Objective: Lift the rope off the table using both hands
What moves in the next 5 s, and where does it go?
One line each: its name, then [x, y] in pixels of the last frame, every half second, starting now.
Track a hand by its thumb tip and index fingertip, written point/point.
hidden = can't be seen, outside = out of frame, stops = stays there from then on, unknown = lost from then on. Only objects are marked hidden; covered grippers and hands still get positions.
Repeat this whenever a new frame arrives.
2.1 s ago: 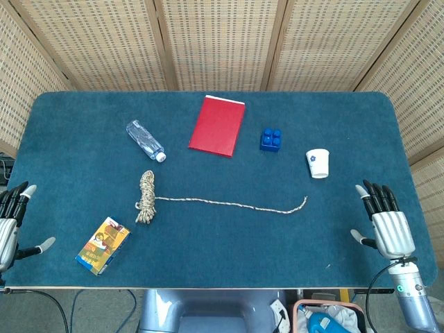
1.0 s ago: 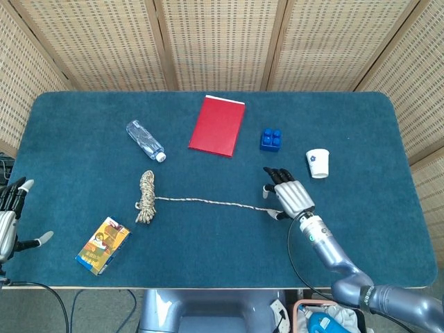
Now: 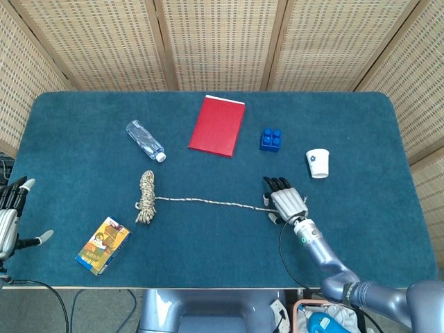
beige braided rope bundle: [173, 200] [173, 200] [173, 200] [173, 200] [174, 200] [174, 200] [174, 200] [174, 200] [175, 200] [173, 197] [174, 187]
left robot hand: [53, 231]/[34, 180] [50, 230]/[31, 179] [49, 230]/[30, 178] [52, 227]/[35, 176] [73, 207]/[90, 163] [111, 189]/[130, 178] [141, 190]/[158, 182] [148, 190]/[166, 184] [149, 190]/[164, 187] [144, 187]/[153, 181] [142, 178]/[153, 165]
right robot hand: [269, 214]/[266, 205] [268, 213]/[267, 208] [267, 212]/[267, 209] [268, 209]/[268, 205] [273, 207]/[274, 204] [273, 207]/[273, 203] [272, 206]/[272, 203] [272, 205]/[273, 202] stops

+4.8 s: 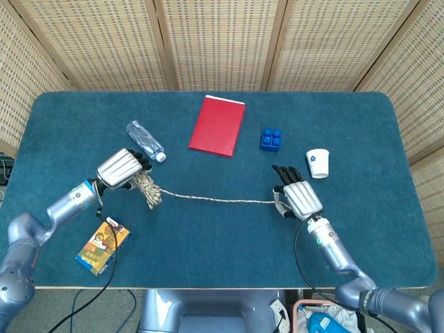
beige braided rope bundle: [171, 193] [178, 178] [194, 170] [211, 170] [226, 169] [233, 169] [231, 167] [227, 163] stops
left robot hand: [138, 185]/[148, 173] [148, 169]/[160, 154] [169, 159]/[177, 144] [191, 162]/[198, 147] [209, 163]/[215, 149] [219, 163]/[225, 151] [220, 165]/[226, 153] [216, 167]/[224, 155] [217, 175]/[226, 161] [209, 178]/[219, 164] [205, 173]/[214, 157]
right robot hand: [275, 203]/[276, 200] [276, 210]/[277, 206] [271, 220]/[271, 216] [262, 210]/[263, 207] [251, 197]/[252, 193] [239, 190]/[240, 186] [230, 177]/[232, 173] [226, 146]/[228, 142] [237, 111]/[239, 108] [270, 100]/[273, 97] [286, 109]/[288, 106]

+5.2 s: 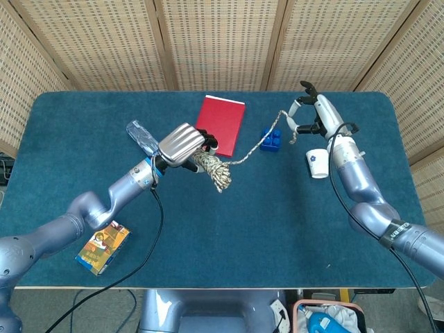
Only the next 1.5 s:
beige braided rope bundle: [225, 162] [230, 148] [235, 144] [239, 140]
left robot hand: [204, 169]/[213, 152] [212, 153]/[218, 135] [218, 146]/[221, 127] [224, 141]/[223, 122]
right robot hand: [287, 117]/[289, 114] [284, 137]/[286, 135] [277, 167]/[279, 164] [268, 191]/[270, 188]

